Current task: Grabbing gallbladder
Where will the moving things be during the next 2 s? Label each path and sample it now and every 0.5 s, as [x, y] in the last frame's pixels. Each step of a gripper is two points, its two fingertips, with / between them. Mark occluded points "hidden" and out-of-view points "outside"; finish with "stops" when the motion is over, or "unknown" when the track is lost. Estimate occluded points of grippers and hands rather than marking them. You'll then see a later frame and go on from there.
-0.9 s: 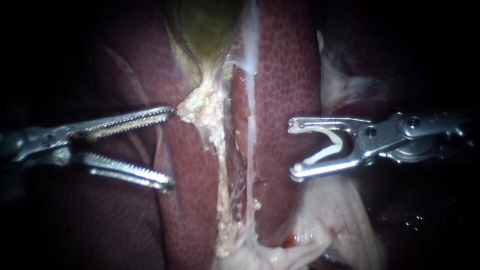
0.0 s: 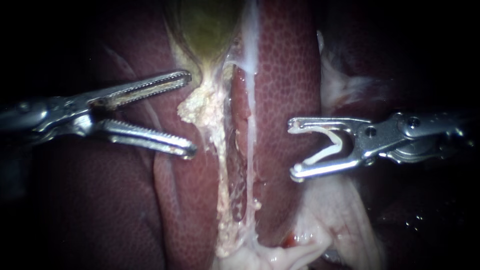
green gallbladder with pale neck: [207, 46] [209, 46] [210, 46] [204, 42] [201, 39]
left gripper: [191, 76]/[196, 151] [211, 86]/[217, 137] [212, 107]/[213, 113] [188, 88]/[189, 94] [174, 76]/[175, 83]

